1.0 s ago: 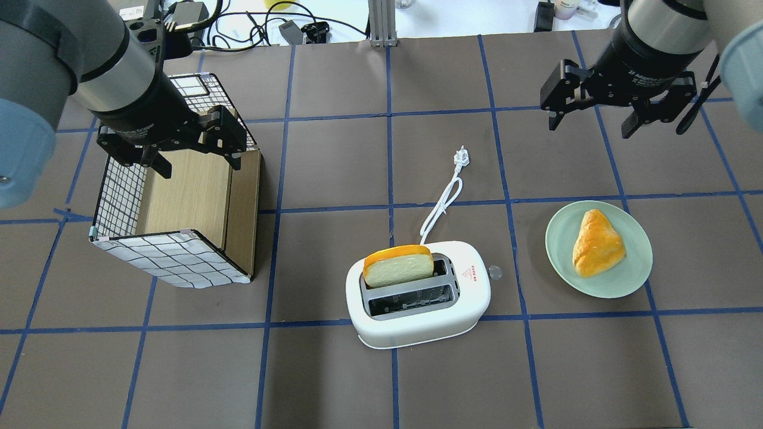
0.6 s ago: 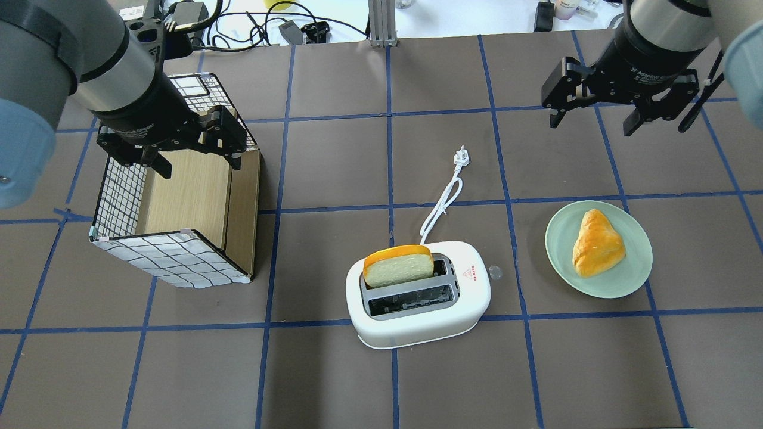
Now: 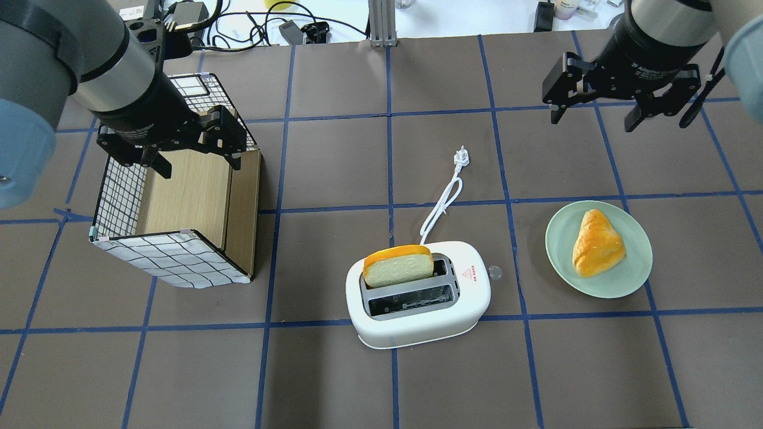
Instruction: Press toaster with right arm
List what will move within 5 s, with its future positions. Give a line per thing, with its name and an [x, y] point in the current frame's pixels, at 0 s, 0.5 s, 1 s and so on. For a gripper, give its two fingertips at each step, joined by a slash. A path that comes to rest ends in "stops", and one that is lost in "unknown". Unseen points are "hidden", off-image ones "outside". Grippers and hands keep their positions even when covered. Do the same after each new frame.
robot's right gripper: [555, 120]/[625, 126] [554, 123]/[623, 130] [536, 129]/[597, 137] [531, 146]/[573, 159] [525, 181]/[541, 189] [515, 205]/[515, 205] [511, 236]/[511, 236] [503, 255]/[503, 255] [499, 260]/[499, 260] [497, 264]/[498, 264] [495, 272]/[495, 273]

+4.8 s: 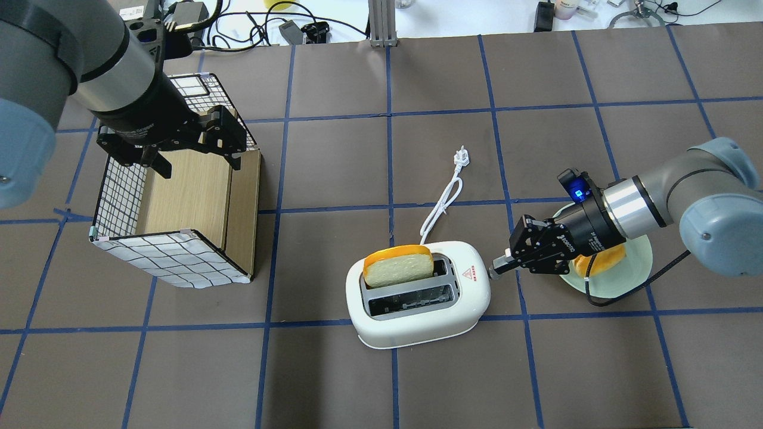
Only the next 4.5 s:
robot's right gripper: [496, 269]/[496, 269] [494, 275]/[495, 276] [494, 275]/[494, 275] [494, 274]/[494, 275] [494, 275]/[494, 275] [495, 273]/[495, 273] [517, 256]/[517, 257] [549, 221]/[566, 232] [589, 178]/[644, 201] [572, 151]/[638, 168]

